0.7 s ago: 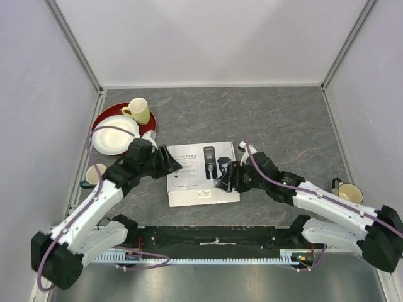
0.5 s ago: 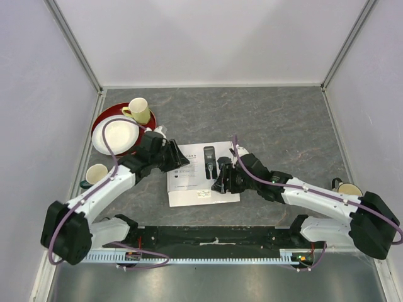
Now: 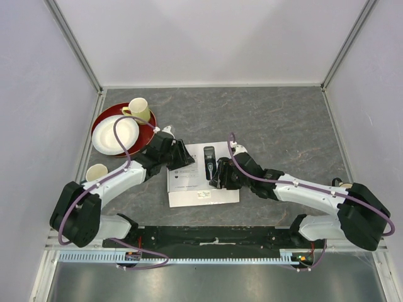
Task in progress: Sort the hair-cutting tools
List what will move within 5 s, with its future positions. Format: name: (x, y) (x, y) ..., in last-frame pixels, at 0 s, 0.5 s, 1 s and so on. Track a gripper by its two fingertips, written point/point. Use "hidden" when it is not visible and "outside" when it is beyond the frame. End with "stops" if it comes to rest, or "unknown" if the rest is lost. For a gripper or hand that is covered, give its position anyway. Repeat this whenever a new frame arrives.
robot's left gripper: (185, 163)/(194, 160) (190, 133)/(200, 130) (187, 142)/(195, 140) (184, 151)/(190, 149) (182, 155)/(188, 153) (183, 170)/(189, 168) (180, 173)/(187, 170) (182, 173)/(189, 170) (168, 175)/(179, 170) (172, 199)/(178, 195) (178, 204)/(180, 203)
robot's right gripper: (211, 183)/(221, 183) (213, 187)/(224, 185) (229, 197)/(233, 197) (227, 192)/(231, 192) (234, 171)/(239, 172) (234, 162)/(239, 164) (234, 151)/(236, 152) (231, 156)/(234, 157) (247, 166)/(254, 169) (249, 198)/(251, 199) (239, 202)/(240, 202)

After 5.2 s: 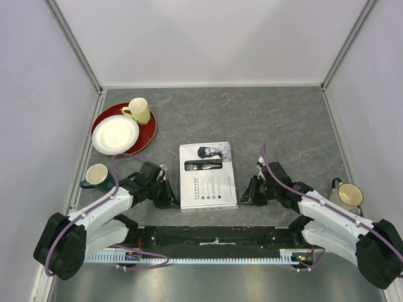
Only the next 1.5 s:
robot's left gripper: (179, 206)/(180, 206) (183, 213)/(183, 213) (173, 191)/(180, 188) (148, 166)/(167, 162)
robot's right gripper: (238, 202)/(239, 203) (236, 212)/(237, 212) (244, 196)/(250, 198) (253, 151)/(274, 154)

